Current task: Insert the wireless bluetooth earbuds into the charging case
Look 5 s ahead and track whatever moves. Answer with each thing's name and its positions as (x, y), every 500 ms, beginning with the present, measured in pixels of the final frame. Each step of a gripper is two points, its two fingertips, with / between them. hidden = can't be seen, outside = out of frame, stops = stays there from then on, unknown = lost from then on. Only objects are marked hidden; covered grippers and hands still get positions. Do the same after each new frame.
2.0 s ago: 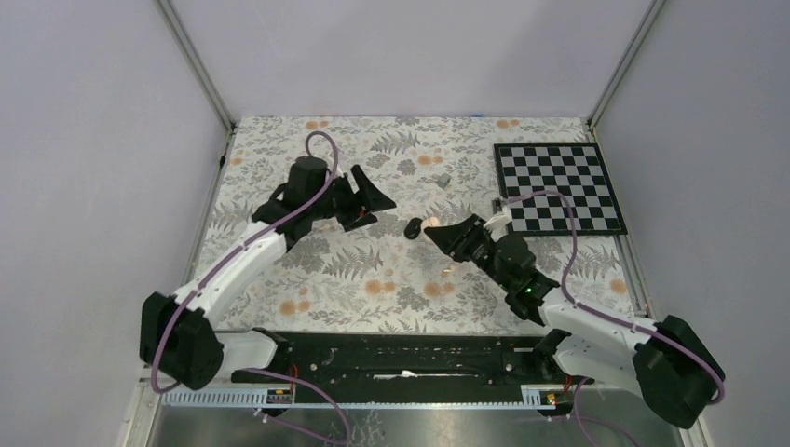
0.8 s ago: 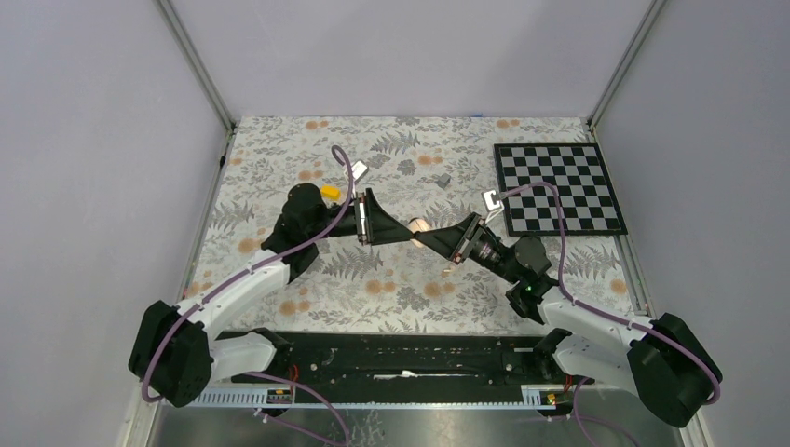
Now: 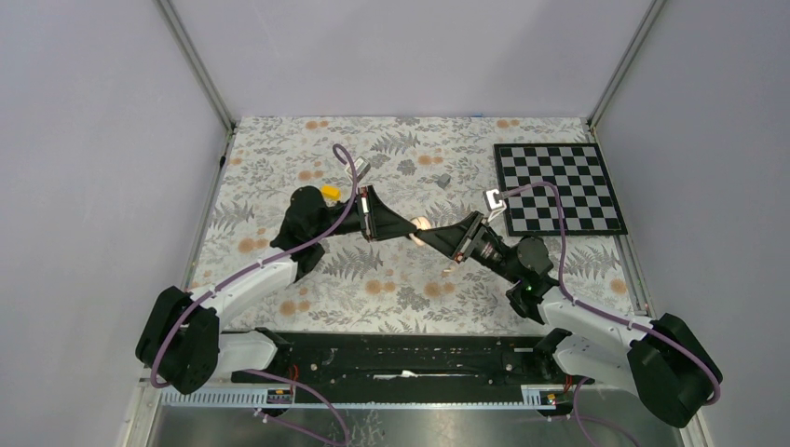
robot's right gripper: (417, 232)/(418, 232) (419, 237)/(422, 238) (426, 236)/(437, 237) (424, 234)/(438, 236) (428, 233)/(442, 235) (422, 239)/(435, 239) (425, 239)/(432, 239) (421, 241)/(422, 241) stops

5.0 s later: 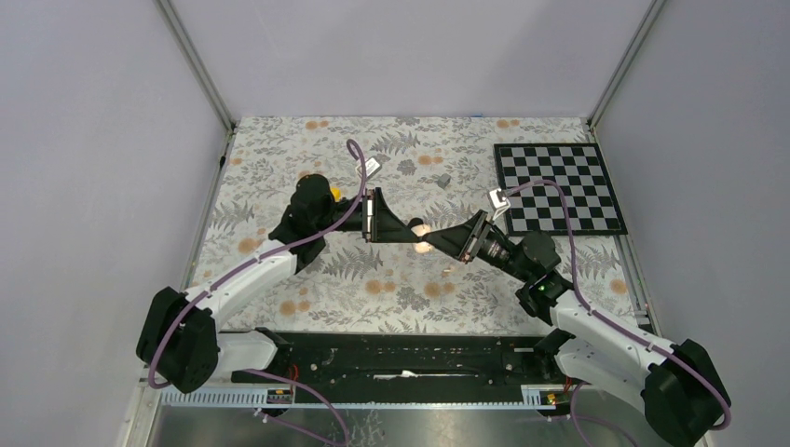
robot's left gripper: (417, 238)/(419, 238) (423, 239)/(424, 239) (424, 240)/(424, 240) (424, 240)/(424, 240) (424, 240)/(424, 240) (422, 242)/(422, 241) (420, 249)/(420, 249) (418, 252)/(416, 253) stops
robot's right gripper: (424, 235)/(424, 236) (423, 232)/(423, 232) (431, 232)/(432, 234) (430, 233)/(432, 235) (427, 233)/(428, 235) (434, 234)/(436, 237) (438, 238)/(440, 239) (434, 256)/(430, 250) (436, 257)/(424, 249) (433, 252)/(422, 247) (436, 249)/(425, 243)

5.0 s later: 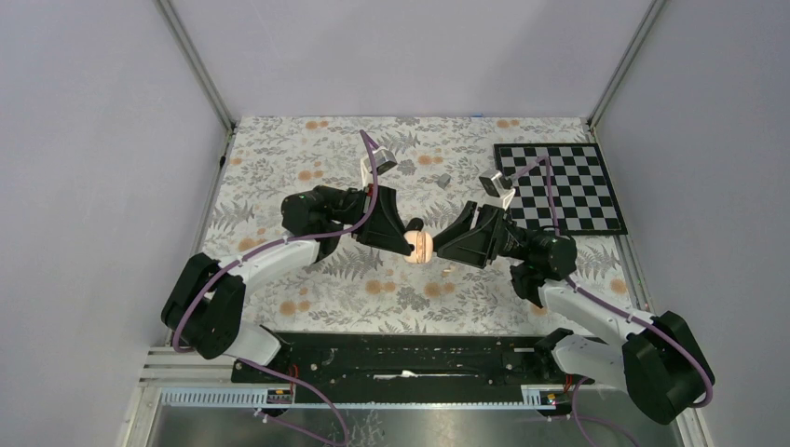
robot's left gripper: (416, 250)/(414, 250) (416, 251)/(413, 251) (416, 250)/(413, 251) (417, 250)/(415, 250) (417, 250)/(415, 250) (417, 251)/(415, 251) (416, 251)/(414, 251) (419, 252)/(411, 252) (403, 222)/(395, 222) (414, 237)/(417, 238) (406, 232)/(418, 231)

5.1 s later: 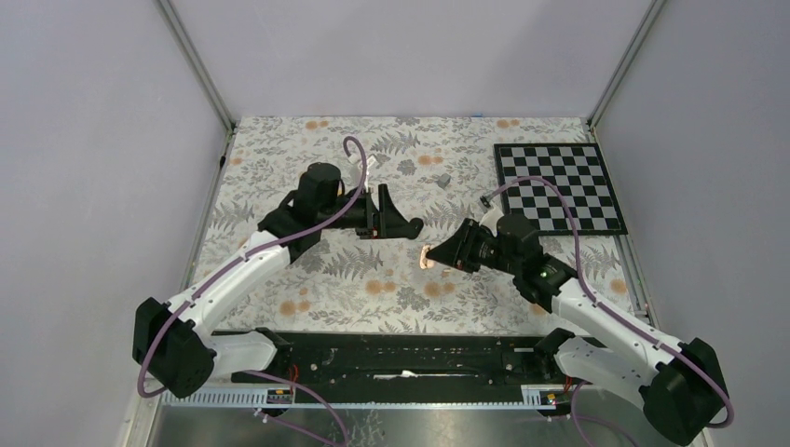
pale pink charging case: (427, 257) (425, 270) (419, 277) (419, 281) stops
robot's left gripper: (403, 233)/(417, 232) (385, 262)/(402, 259) (386, 284)/(402, 280) (395, 281)/(410, 277) (398, 281)/(412, 278) (401, 280)/(415, 277) stops
robot's right gripper: (428, 254)/(432, 256) (420, 262)/(425, 264) (417, 272)/(422, 275) (415, 275)/(420, 277) stops

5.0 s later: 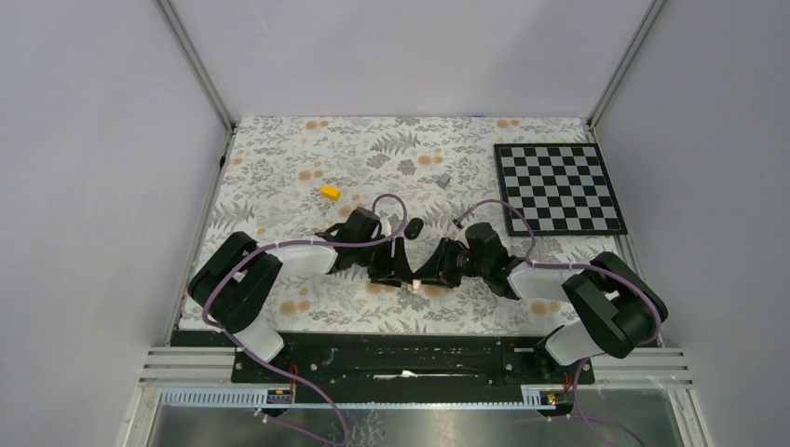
pale pink charging case: (417, 285) (417, 283) (429, 283) stops
robot's left gripper: (403, 285)/(417, 282) (400, 273)/(415, 272) (376, 249)/(396, 248) (311, 232)/(333, 227) (314, 218)/(332, 215) (322, 225)/(332, 224) (326, 228)/(331, 228) (329, 227)/(335, 227) (328, 224)/(339, 224) (326, 223)/(343, 221) (326, 228)/(336, 223)
robot's right gripper: (413, 276)/(418, 279) (415, 275)/(420, 278) (427, 278)/(432, 281) stops

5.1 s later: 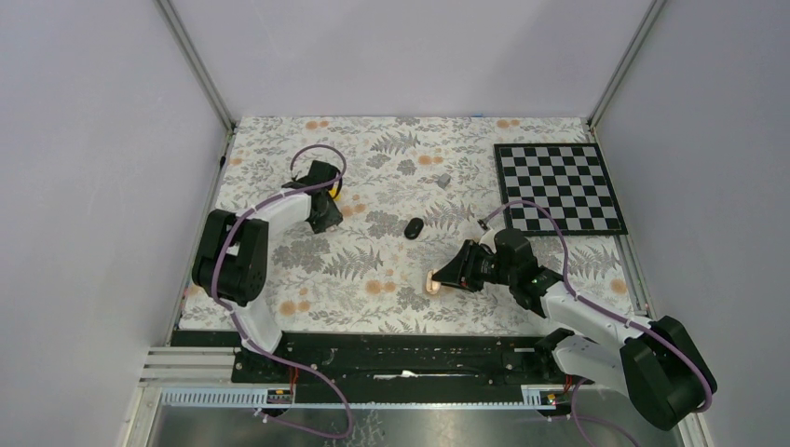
pale pink earbud: hidden hidden hidden hidden hidden hidden (352, 265) (364, 267) (389, 273) (403, 265) (416, 257)
robot's left gripper: (326, 229)/(336, 224) (333, 227)/(335, 226) (345, 248)/(347, 248) (361, 272)/(364, 271) (338, 268)/(351, 264) (346, 266)/(358, 261) (349, 264)/(356, 260) (353, 265)/(356, 263) (388, 269)/(391, 269) (410, 266)/(412, 264) (417, 255)/(418, 251)

